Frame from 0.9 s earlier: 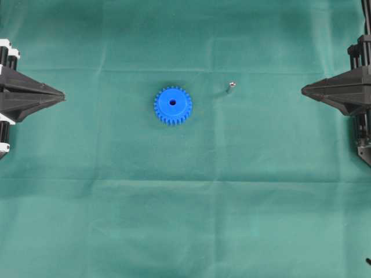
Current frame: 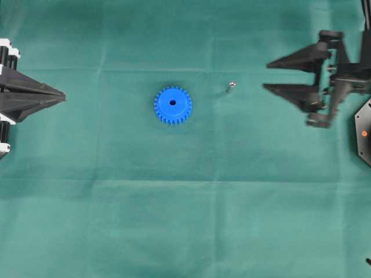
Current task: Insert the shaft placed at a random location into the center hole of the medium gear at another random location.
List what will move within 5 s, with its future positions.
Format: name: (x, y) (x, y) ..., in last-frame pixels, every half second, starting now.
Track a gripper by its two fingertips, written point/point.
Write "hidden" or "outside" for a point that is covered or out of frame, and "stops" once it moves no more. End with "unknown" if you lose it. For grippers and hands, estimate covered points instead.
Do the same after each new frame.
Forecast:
small metal shaft: (231, 87) (231, 87) (231, 87) (231, 87) (231, 87) (231, 77) (229, 75) (198, 84) (177, 90) (172, 91) (172, 95)
robot's right gripper: (260, 88)/(264, 61) (231, 95)/(239, 65) (224, 95)/(233, 68) (227, 84)/(229, 79) (227, 84)/(229, 79) (228, 73)/(229, 68) (228, 73)/(229, 68) (196, 80)/(197, 74) (165, 89)/(166, 83) (165, 89)/(166, 84) (164, 93)/(165, 87)

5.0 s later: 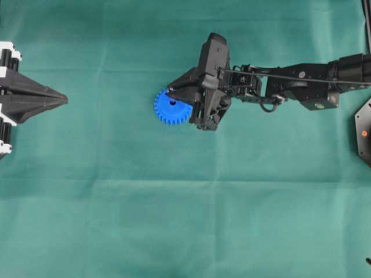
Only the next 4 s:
small metal shaft: (172, 95) (170, 91) (172, 95) (172, 99) (173, 101) stops
robot's right gripper: (164, 92)/(165, 87) (164, 89)/(165, 84) (164, 93)/(165, 87) (165, 97)/(166, 92) (167, 100)/(168, 95) (167, 101)/(168, 96) (167, 102)/(168, 96) (165, 111)/(170, 87) (165, 109)/(170, 83)

